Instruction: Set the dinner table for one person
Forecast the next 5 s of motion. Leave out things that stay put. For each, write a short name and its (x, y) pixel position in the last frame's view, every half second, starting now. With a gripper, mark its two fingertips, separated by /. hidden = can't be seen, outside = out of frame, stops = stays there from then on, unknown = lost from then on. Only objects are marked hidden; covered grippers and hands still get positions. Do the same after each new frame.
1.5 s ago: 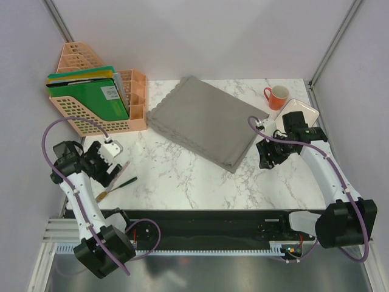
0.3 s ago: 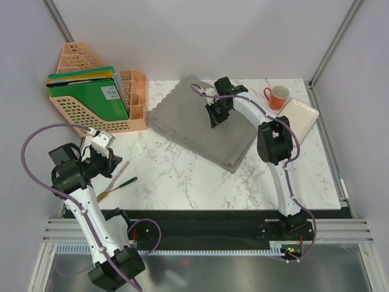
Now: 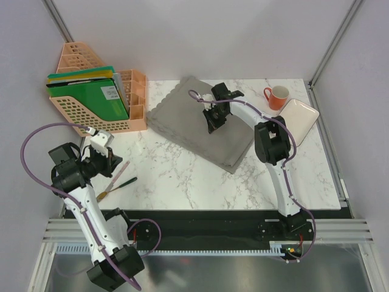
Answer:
grey scalloped placemat: (208, 123) (209, 128) (211, 133) (211, 133) (211, 133) (211, 133) (211, 133) (210, 134) (209, 135) (207, 133) (206, 131)
robot's left gripper: (121, 158)/(121, 158) (122, 158)/(122, 158) (122, 166)/(122, 166) (117, 163)/(128, 169) (139, 134)/(151, 149) (163, 134)/(173, 145) (166, 127)/(177, 137) (170, 126)/(181, 136) (166, 136)/(176, 148) (162, 148)/(173, 160) (160, 151)/(172, 163)
robot's right gripper: (210, 132)/(210, 132) (220, 147)/(220, 147) (221, 148)/(221, 148) (229, 138)/(239, 124) (244, 155)/(257, 142) (239, 154)/(250, 143) (237, 154)/(246, 146) (239, 156)/(246, 151) (243, 156)/(251, 151) (239, 141)/(247, 137) (239, 139)/(246, 135)

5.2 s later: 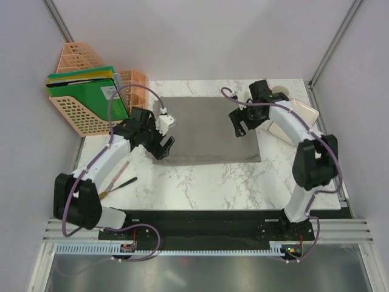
robot's left gripper: (156, 140)/(168, 154) (157, 117)/(173, 129) (172, 110)/(186, 120) (170, 114)/(183, 123) (162, 111)/(176, 120) (161, 107)/(175, 117) (155, 126)/(170, 135) (159, 125)/(174, 132) (160, 134)/(174, 141) (157, 132)/(172, 140) (148, 113)/(164, 127)
robot's right gripper: (237, 135)/(251, 126) (239, 140)/(252, 128) (221, 134)/(234, 124) (221, 147)/(233, 138) (225, 155)/(237, 145) (227, 142)/(240, 131) (238, 126)/(254, 114) (229, 126)/(244, 118) (229, 133)/(243, 125) (229, 131)/(242, 123) (269, 114)/(290, 105)

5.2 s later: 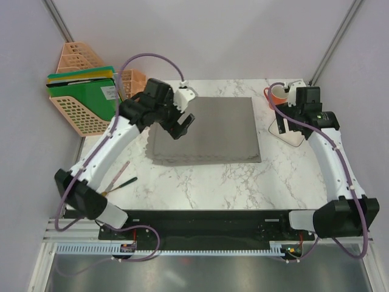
white rectangular plate: (294, 122) (294, 122) (294, 122) (293, 122) (291, 122) (287, 132) (286, 150) stops
robot's left gripper: (173, 116)/(186, 133) (198, 126)/(208, 141) (178, 131)/(190, 149) (173, 132)/(185, 150) (172, 131)/(184, 149) (171, 130)/(184, 148) (171, 136)/(183, 153) (170, 141)/(182, 158) (173, 144)/(184, 161) (202, 141)/(210, 157) (234, 146)/(240, 153)
robot's right gripper: (283, 126)/(306, 121) (304, 127)/(324, 128) (300, 121)/(317, 125) (305, 120)/(321, 124) (309, 120)/(309, 120) (305, 129)/(305, 129) (302, 143)/(302, 143) (298, 144)/(304, 145) (299, 149)/(299, 149) stops

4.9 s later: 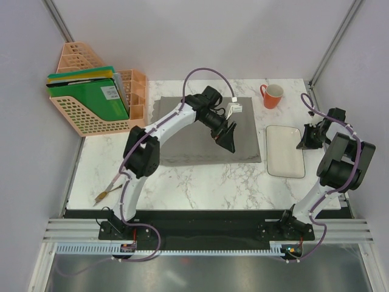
white rectangular plate: (285, 151) (285, 151) (285, 151) (286, 152) (286, 153) (286, 153) (286, 153) (285, 156) (283, 171) (276, 179) (263, 186)
robot's left gripper: (230, 144)/(235, 152) (244, 153)/(251, 160) (230, 140)/(238, 152) (204, 139)/(213, 156) (171, 136)/(183, 153) (155, 139)/(170, 154) (154, 138)/(169, 153) stops
robot's right gripper: (299, 149)/(299, 149) (299, 149)/(299, 149) (299, 149)/(299, 149) (301, 163)/(321, 160) (302, 153)/(302, 153) (287, 138)/(287, 138) (284, 154)/(284, 154) (285, 174)/(285, 174) (278, 192)/(278, 192) (263, 195)/(263, 195) (239, 189)/(239, 189)

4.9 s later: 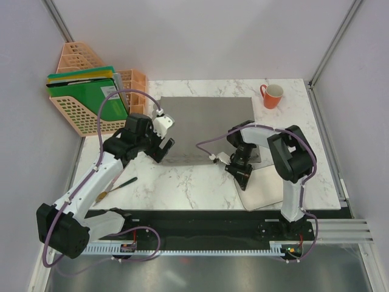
white rectangular plate: (266, 186) (239, 188) (227, 188) (227, 188) (227, 188) (227, 188) (227, 188) (227, 188) (226, 188) (226, 190) (226, 196)
robot's left gripper: (151, 137)/(167, 152) (149, 137)/(165, 151) (142, 133)/(159, 147) (142, 136)/(158, 152) (163, 168)/(173, 178) (177, 171)/(186, 180) (187, 188)/(193, 195) (189, 188)/(195, 198) (192, 178)/(200, 189) (194, 179)/(201, 187) (198, 188)/(198, 188)
robot's right gripper: (242, 190)/(242, 190) (212, 185)/(212, 185) (201, 185)/(201, 185) (208, 168)/(209, 147) (256, 176)/(267, 162) (271, 163)/(283, 158) (269, 179)/(276, 173) (254, 183)/(259, 178) (250, 180)/(255, 176) (251, 181)/(255, 178) (248, 184)/(248, 184)

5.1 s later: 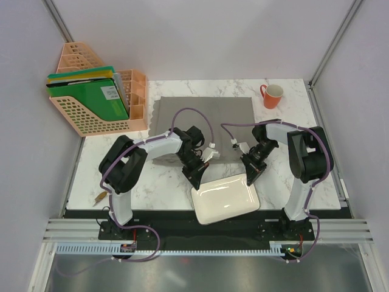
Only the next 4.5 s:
white rectangular plate: (226, 199) (223, 189) (216, 171) (208, 156) (204, 144) (203, 133) (201, 126) stops
robot's left gripper: (198, 188)/(198, 188) (197, 180)/(197, 180) (192, 162)/(192, 162) (182, 142)/(182, 142) (181, 133)/(181, 133) (180, 121)/(180, 121) (179, 114)/(179, 114) (180, 111)/(180, 111) (181, 111)/(181, 111) (179, 117)/(179, 117)
robot's right gripper: (248, 184)/(248, 184) (247, 175)/(247, 175) (243, 160)/(243, 160) (232, 143)/(232, 143) (229, 133)/(229, 133) (228, 123)/(228, 123) (227, 117)/(227, 117) (227, 118)/(227, 118) (227, 118)/(227, 118) (224, 116)/(224, 116)

